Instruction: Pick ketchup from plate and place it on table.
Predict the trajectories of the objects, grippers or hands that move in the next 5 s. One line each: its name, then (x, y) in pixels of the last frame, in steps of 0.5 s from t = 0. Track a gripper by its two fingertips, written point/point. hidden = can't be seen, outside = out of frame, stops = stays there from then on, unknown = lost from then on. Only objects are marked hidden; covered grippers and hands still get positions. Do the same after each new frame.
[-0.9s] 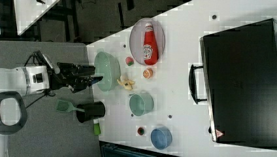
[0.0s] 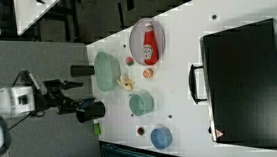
red ketchup bottle: (150, 46) (150, 46) (150, 46) (150, 46) (150, 46) (151, 45) (149, 45) (137, 44) (125, 44) (118, 48) (129, 71)
black robot gripper: (95, 99)/(83, 85) (117, 87)/(104, 77) (129, 78)/(117, 71) (140, 67)/(128, 64) (149, 55)/(137, 55) (155, 55)/(144, 56) (156, 56)/(147, 56) (145, 56)/(135, 56) (134, 56)/(123, 56) (128, 61)/(117, 61) (138, 85)/(128, 83)

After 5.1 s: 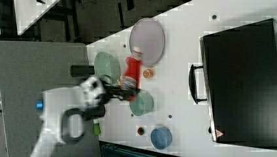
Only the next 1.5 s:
red ketchup bottle: (132, 76) (145, 79) (158, 81) (169, 83)
black robot gripper: (141, 91)/(131, 89) (148, 94)/(137, 90) (156, 97)/(144, 91) (162, 99)/(150, 92)

